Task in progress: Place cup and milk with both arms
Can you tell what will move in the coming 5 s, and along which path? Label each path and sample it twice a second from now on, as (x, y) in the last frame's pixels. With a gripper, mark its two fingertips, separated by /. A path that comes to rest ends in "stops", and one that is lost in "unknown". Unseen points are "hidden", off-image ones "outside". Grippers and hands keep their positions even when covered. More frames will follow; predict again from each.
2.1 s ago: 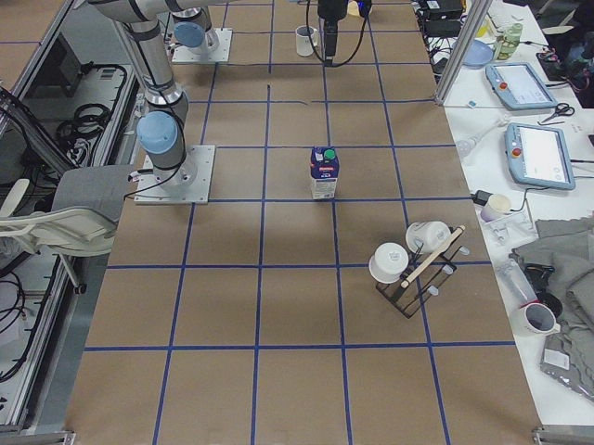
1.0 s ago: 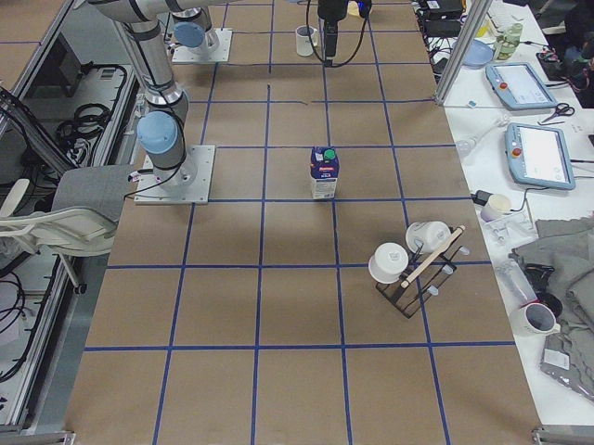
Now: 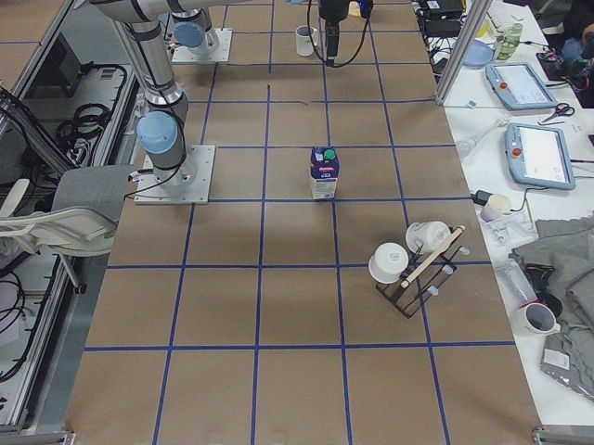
white cup: (306, 41) (306, 41) (306, 41) (306, 41) (306, 41) (306, 41) (306, 41) (311, 48) (320, 61) (321, 81) (323, 92)
robot's left gripper: outside outside outside outside (305, 12)/(306, 23) (305, 19)/(306, 29) (306, 27)/(306, 30) (314, 25)/(314, 25) (319, 45)/(320, 45) (322, 68)/(323, 68) (322, 77)/(322, 78)

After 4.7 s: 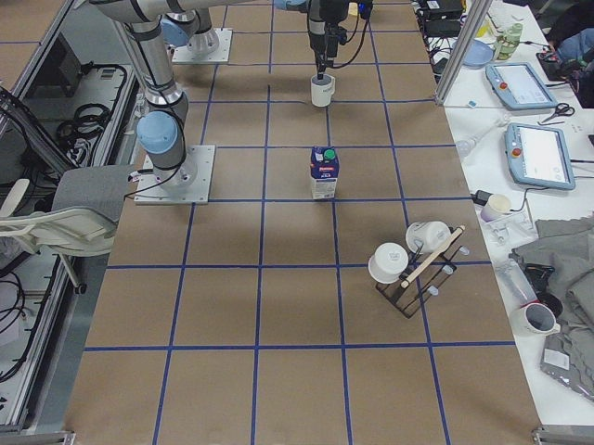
robot's left gripper: (321, 75)/(321, 76) (325, 71)/(327, 76) (337, 27)/(339, 38) outside outside stops
robot's right gripper: (329, 49)/(330, 66) (329, 49)/(330, 67) (334, 77)/(337, 96) (335, 126)/(341, 147) (326, 145)/(331, 166) (322, 152)/(326, 167) (323, 154)/(326, 166) (332, 137)/(334, 149) (331, 137)/(332, 144) stops

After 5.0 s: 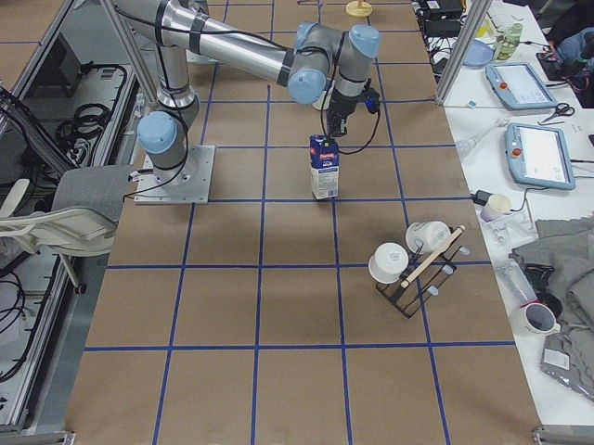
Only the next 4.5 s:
blue and white milk carton: (324, 167) (325, 156) (325, 145) (326, 130) (325, 111) (325, 97) (323, 95) (323, 97) (323, 102) (323, 106)
robot's right gripper: (330, 141)/(330, 141) (329, 137)/(329, 138) (332, 126)/(332, 126) (334, 101)/(334, 102) (333, 79)/(333, 80) (330, 73)/(330, 73) (329, 71)/(329, 72) (329, 71)/(329, 71) (330, 68)/(329, 76) (334, 65)/(334, 78)

